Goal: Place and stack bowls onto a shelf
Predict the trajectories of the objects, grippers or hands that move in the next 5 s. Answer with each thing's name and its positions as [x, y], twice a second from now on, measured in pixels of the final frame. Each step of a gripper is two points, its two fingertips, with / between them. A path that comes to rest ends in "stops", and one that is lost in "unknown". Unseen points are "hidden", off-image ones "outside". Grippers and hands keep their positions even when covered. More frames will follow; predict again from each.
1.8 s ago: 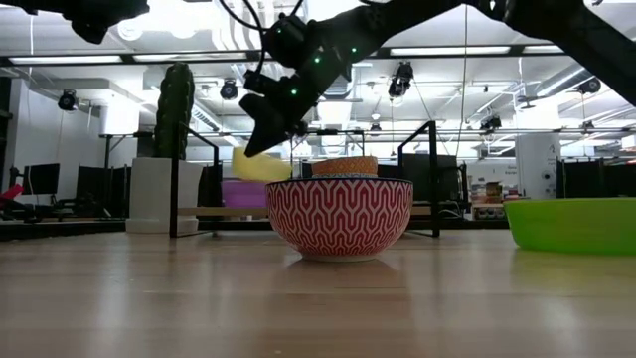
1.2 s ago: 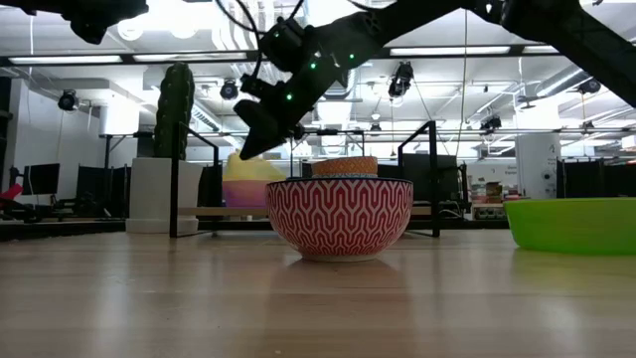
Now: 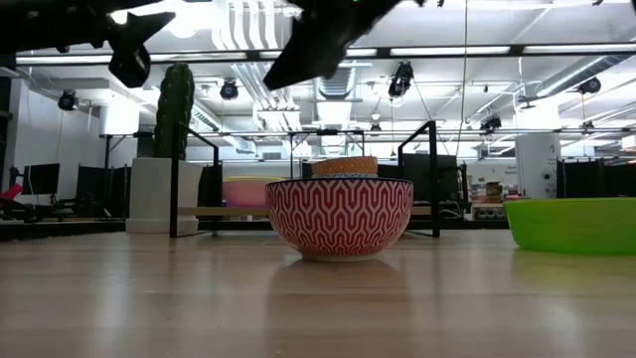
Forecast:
red patterned ceramic bowl: [340, 218] [340, 218] [340, 218] [340, 218] [340, 218] [352, 183] [344, 124] [351, 132] [355, 144] [352, 161] [349, 164]
robot's left gripper: [173, 12]/outside outside [217, 27]/[210, 8] [249, 54]/[244, 39] [262, 56]/[258, 43] [268, 60]/[265, 52] [247, 12]/[243, 7] [234, 21]/[230, 14] stops
robot's right gripper: [271, 84]/[272, 86] [323, 75]/[323, 79] [342, 84]/[341, 88] [364, 118]/[362, 131] [363, 208]/[364, 213] [362, 202]/[362, 202] [332, 109]/[332, 110] [361, 133]/[361, 133] [367, 150]/[367, 150] [364, 155]/[366, 155] [352, 148]/[357, 151]

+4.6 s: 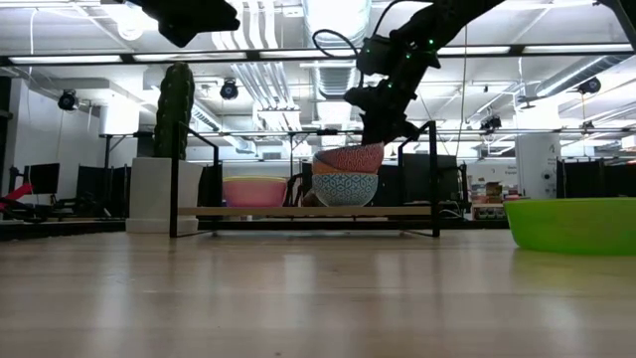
red patterned ceramic bowl: [351, 164] [349, 164] [339, 157] [335, 158] stops
green plastic bowl: [581, 226] [581, 226] [581, 226] [581, 226] [581, 226] [581, 226] [581, 226] [581, 226] [598, 226] [611, 226] [586, 225]
robot's left gripper: [236, 22]/[233, 14] [236, 22]/[233, 14] [236, 22]/[233, 14] [236, 22]/[233, 14] [233, 28]/[231, 18] [197, 90]/[196, 80] [198, 101]/[197, 91] [198, 100]/[197, 91] [200, 101]/[198, 92] [202, 101]/[201, 93] [206, 98]/[205, 89]
robot's right gripper: [361, 153]/[363, 154] [353, 148]/[357, 151] [346, 151]/[346, 151] [348, 152]/[348, 152] [349, 131]/[353, 133] [377, 70]/[379, 75] [426, 89]/[431, 98] [512, 191]/[515, 188] [532, 214]/[533, 208] [548, 182]/[550, 177] [567, 241]/[568, 233]

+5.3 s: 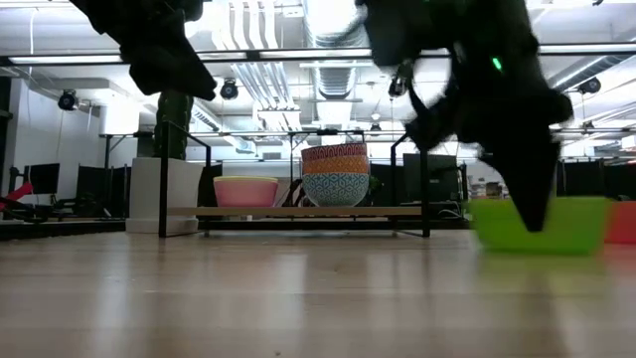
green plastic bowl: [541, 225] [409, 152] [287, 72] [257, 102] [251, 158] [246, 181] stops
robot's left gripper: [212, 95]/[212, 87] [216, 86]/[216, 78] [197, 27]/[198, 20] [178, 8]/[179, 1] [180, 10]/[181, 3] [183, 14]/[184, 7] [184, 51]/[183, 39] [91, 91]/[93, 76] outside outside outside
robot's right gripper: [541, 228]/[541, 228] [339, 89]/[339, 89] [266, 42]/[266, 42] [252, 111]/[252, 111] [251, 150]/[251, 150] [250, 142]/[251, 141] [272, 71]/[271, 74] [338, 12]/[333, 19] outside outside outside

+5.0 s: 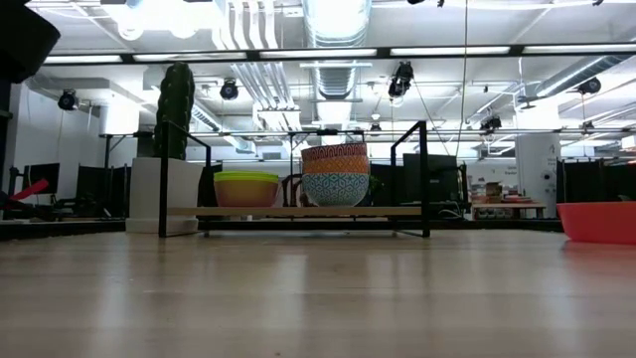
dark patterned ceramic bowl: hidden [55, 62] [155, 65] [295, 76] [325, 106] [331, 129] [333, 140] stops
robot's left gripper: outside outside [147, 34]/[147, 34] [296, 69]/[296, 69] [321, 105]/[321, 105] [332, 126]/[331, 126] [332, 127]/[333, 129] [315, 85]/[315, 83] [283, 43]/[279, 33] [264, 20]/[258, 10] [266, 30]/[262, 22]
robot's right gripper: outside outside outside outside outside outside outside outside [415, 30]/[411, 36] [478, 128]/[482, 133] [567, 166]/[579, 164]

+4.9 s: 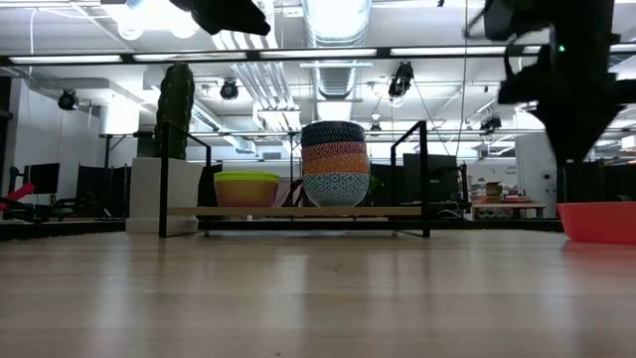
red plastic bowl: [612, 222] [612, 222] [604, 218] [511, 172] [304, 58] [277, 97] [249, 137] [248, 159] [246, 181] stops
robot's left gripper: [266, 28]/[261, 19] [265, 33]/[261, 26] [246, 55]/[242, 47] [215, 33]/[211, 27] [190, 20]/[186, 14] [160, 19]/[156, 11] [148, 6]/outside [147, 9]/outside [147, 12]/[142, 2] [147, 64]/[143, 53] [148, 72]/[145, 61]
robot's right gripper: [563, 161]/[574, 160] [569, 190]/[580, 185] [584, 228]/[587, 224] [508, 176]/[508, 176] [283, 32]/[283, 32] [245, 98]/[245, 98] [243, 143]/[243, 143] [239, 162]/[240, 160] [239, 153]/[242, 150] [256, 132]/[257, 132] [348, 81]/[347, 82]

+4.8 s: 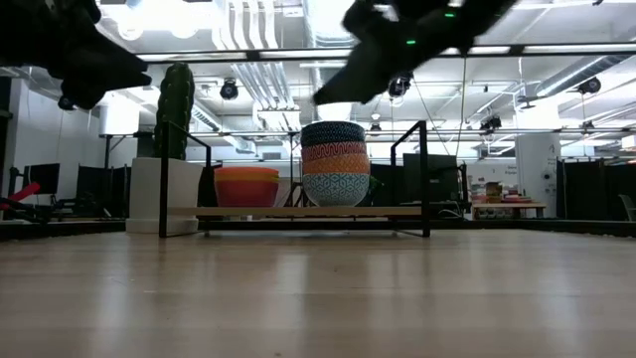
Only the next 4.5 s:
robot's left gripper: [148, 79]/[144, 68] [146, 65]/[143, 55] [145, 84]/[143, 73] [150, 102]/[150, 96] [154, 104]/[153, 99] [154, 113]/[155, 109] stops
robot's right gripper: [315, 97]/[315, 99] [406, 65]/[404, 67] [459, 78]/[457, 80] [481, 73]/[478, 75] [502, 36]/[497, 40] [506, 66]/[501, 68] [511, 102]/[506, 103] stops

